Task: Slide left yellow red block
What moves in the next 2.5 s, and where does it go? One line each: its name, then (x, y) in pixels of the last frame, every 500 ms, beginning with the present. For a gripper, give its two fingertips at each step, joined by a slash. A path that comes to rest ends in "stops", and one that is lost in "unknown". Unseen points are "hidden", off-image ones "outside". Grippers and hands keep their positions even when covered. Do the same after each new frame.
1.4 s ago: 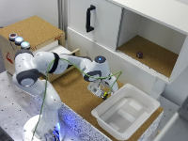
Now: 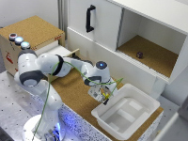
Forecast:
gripper: (107, 91)/(107, 91) (109, 94)/(109, 94) (109, 93)/(109, 93) (107, 92)/(107, 92) (103, 91)/(103, 91) (99, 89)/(99, 89)

